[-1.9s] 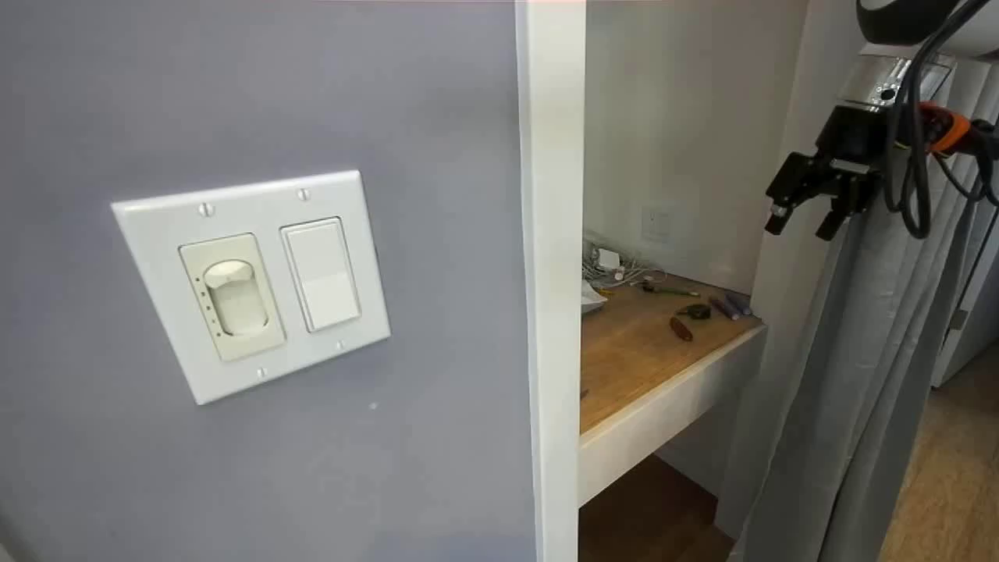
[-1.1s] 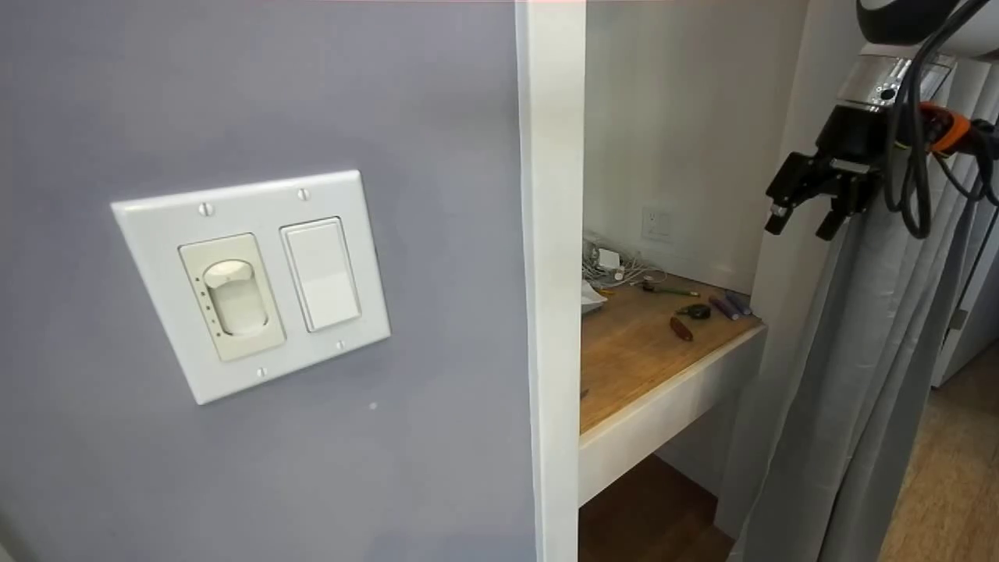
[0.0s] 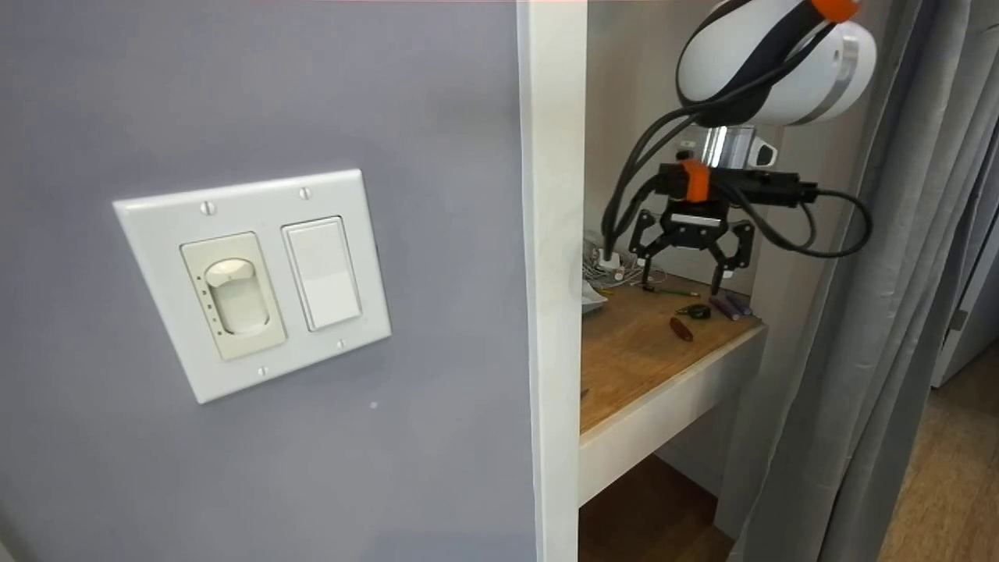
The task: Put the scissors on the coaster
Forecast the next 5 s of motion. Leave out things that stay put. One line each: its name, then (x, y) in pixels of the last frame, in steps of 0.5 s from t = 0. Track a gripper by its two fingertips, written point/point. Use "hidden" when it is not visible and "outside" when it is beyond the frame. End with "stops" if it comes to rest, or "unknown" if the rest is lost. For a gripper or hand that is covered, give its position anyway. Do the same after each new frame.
pink-handled scissors: (565, 407) (565, 407) (565, 407) (565, 407) (565, 407) (565, 407) (565, 407) (565, 407) (565, 407) (565, 406) (574, 386)
gripper: (710, 290)/(648, 281) (664, 332)/(610, 319) (661, 330)/(608, 316) (671, 344)/(620, 330) (650, 365)/(604, 348) (634, 394)/(590, 377) (615, 403)/(574, 384) (600, 404)/(563, 383) (585, 407)/(564, 395) (575, 402)/(571, 399) (582, 382)/(578, 379)

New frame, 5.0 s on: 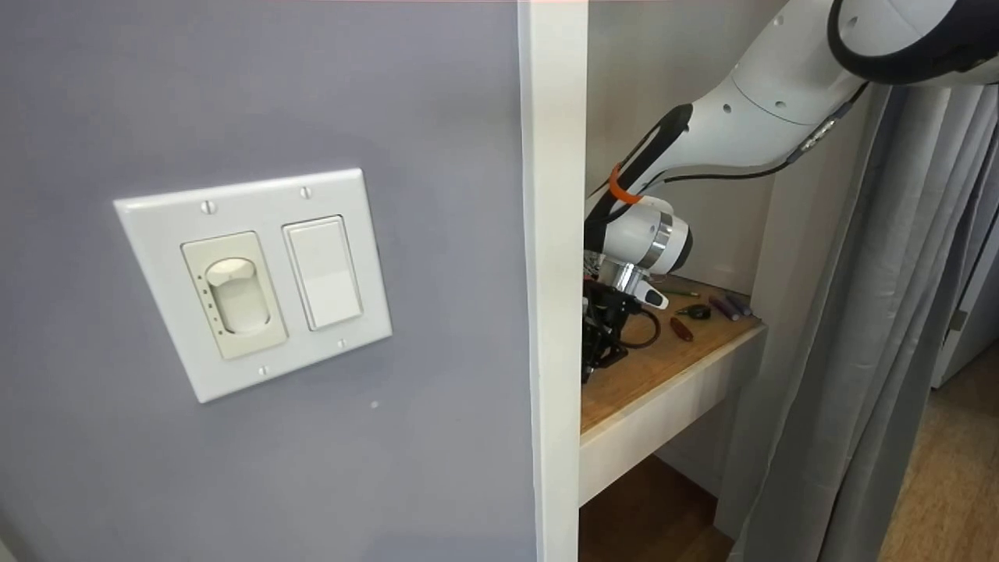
pink-handled scissors: (574, 386) (601, 344) (599, 348) (581, 334) hidden hidden hidden hidden hidden hidden hidden
gripper: (582, 382)/(578, 379) (612, 341)/(609, 338) (610, 345)/(607, 342) (585, 328)/(583, 326) (548, 344)/(545, 341) (548, 344)/(546, 341) (524, 356)/(521, 354) (515, 375)/(511, 372) (505, 387)/(496, 378) (535, 352)/(508, 333) (605, 326)/(562, 316)

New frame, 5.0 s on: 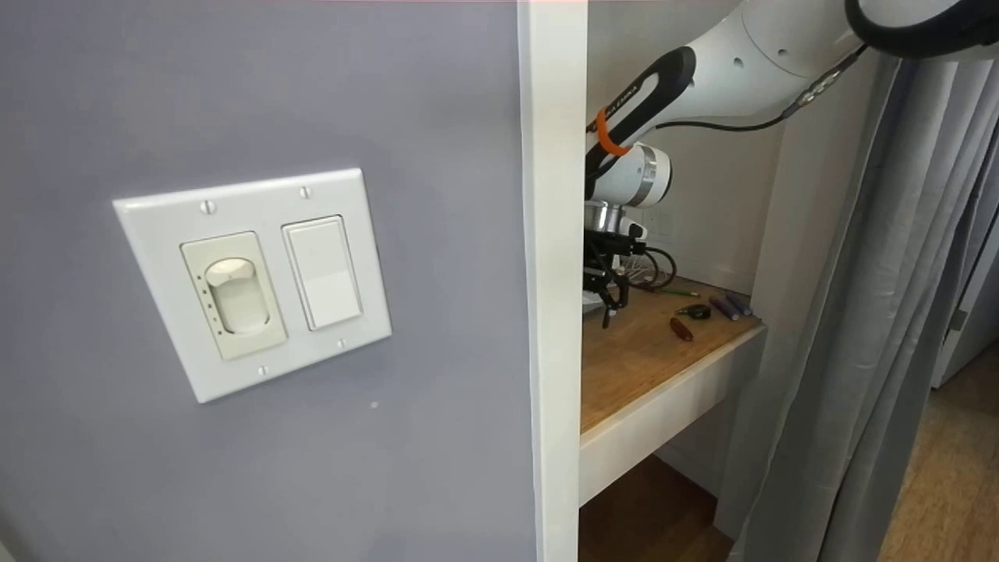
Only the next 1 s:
gripper: (605, 326)/(562, 316) (682, 310)/(632, 317) (728, 284)/(677, 298)

